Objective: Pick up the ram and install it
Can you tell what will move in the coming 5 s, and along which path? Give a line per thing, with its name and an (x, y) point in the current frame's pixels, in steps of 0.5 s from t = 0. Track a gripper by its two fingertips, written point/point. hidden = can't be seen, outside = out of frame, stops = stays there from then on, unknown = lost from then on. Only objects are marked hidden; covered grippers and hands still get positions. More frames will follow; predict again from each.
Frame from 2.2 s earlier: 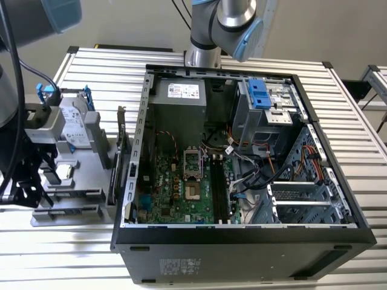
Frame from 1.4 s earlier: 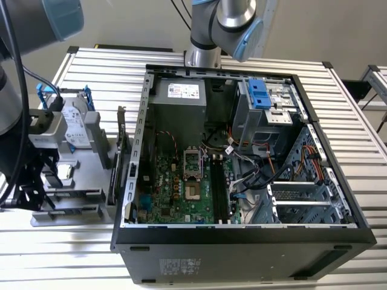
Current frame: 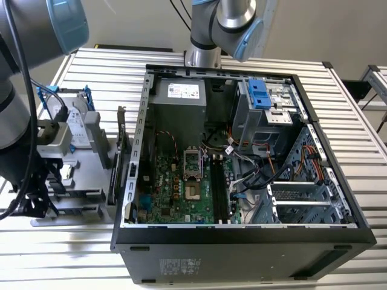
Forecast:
black robot gripper: (58, 214)/(64, 193) (59, 216)/(65, 195) (61, 219)/(67, 198) (62, 221)/(68, 200) (63, 220)/(68, 202) (65, 219)/(68, 204) (66, 218)/(69, 207) (67, 217)/(69, 209) stops

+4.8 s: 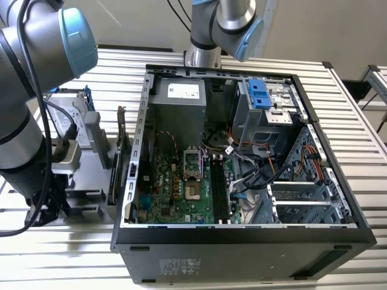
RAM stick: (66, 212) (66, 212) (66, 212) (66, 212) (64, 210) (62, 208) (60, 206) (60, 205) stops
black robot gripper: (67, 215)/(68, 211) (67, 215)/(68, 211) (67, 215)/(68, 211) (67, 215)/(68, 211) (66, 214)/(67, 209) (65, 211)/(65, 207) (63, 209)/(64, 205) (63, 209)/(63, 204) stops

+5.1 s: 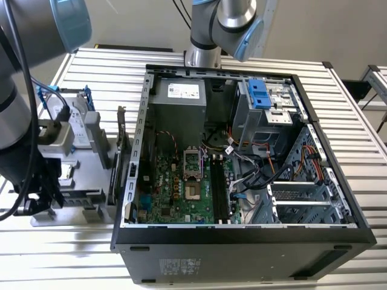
RAM stick: (58, 202) (57, 201) (56, 200) (55, 198) (54, 197) (52, 195) (51, 194) (50, 192) (48, 190) (47, 188) (45, 186)
black robot gripper: (61, 206)/(62, 202) (60, 205)/(60, 201) (59, 204)/(60, 199) (58, 202)/(59, 198) (57, 201)/(57, 196) (55, 199)/(56, 195) (54, 197)/(54, 193) (52, 195)/(53, 191) (50, 193)/(51, 189) (48, 191)/(49, 187) (46, 190)/(48, 185)

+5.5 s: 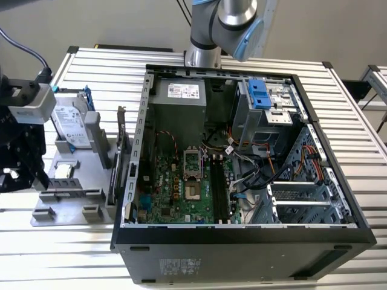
RAM stick: (44, 184) (42, 181) (39, 178) (37, 175) (35, 171) (32, 168) (29, 164) (26, 160) (23, 156) (19, 151) (15, 145)
black robot gripper: (45, 188)/(46, 184) (42, 185)/(44, 181) (40, 182)/(41, 178) (37, 179)/(38, 175) (35, 176)/(36, 171) (32, 172)/(33, 168) (29, 168)/(30, 164) (26, 164)/(27, 160) (22, 160)/(23, 156) (18, 155)/(20, 151) (15, 150)/(16, 146)

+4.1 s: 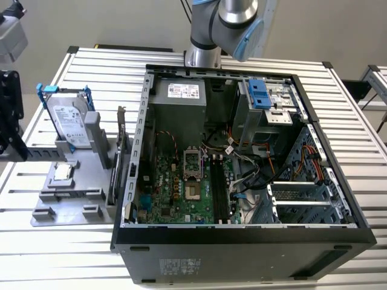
RAM stick: (22, 155) (18, 149) (15, 144) (10, 139) (7, 134) (4, 130) (3, 129) (3, 129) (4, 129) (7, 129) (11, 129)
black robot gripper: (21, 159)/(22, 155) (18, 154)/(19, 150) (14, 149)/(15, 145) (10, 144)/(11, 140) (6, 139)/(7, 135) (3, 135)/(4, 131) (2, 134)/(3, 130) (2, 134)/(3, 130) (3, 134)/(4, 130) (6, 134)/(8, 130) (11, 134)/(12, 130)

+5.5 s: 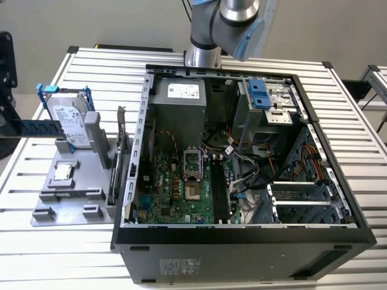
RAM stick: (16, 129) (20, 129) (25, 128) (29, 128) (34, 128) (37, 127) (41, 126) (44, 125) (50, 124) (53, 123) (56, 122)
black robot gripper: (15, 134)/(16, 130) (20, 134)/(21, 130) (24, 134)/(25, 130) (29, 134)/(30, 129) (33, 134)/(34, 129) (37, 133)/(38, 128) (40, 132)/(41, 127) (44, 131)/(45, 126) (48, 129)/(50, 125) (52, 129)/(53, 124) (54, 128)/(56, 124)

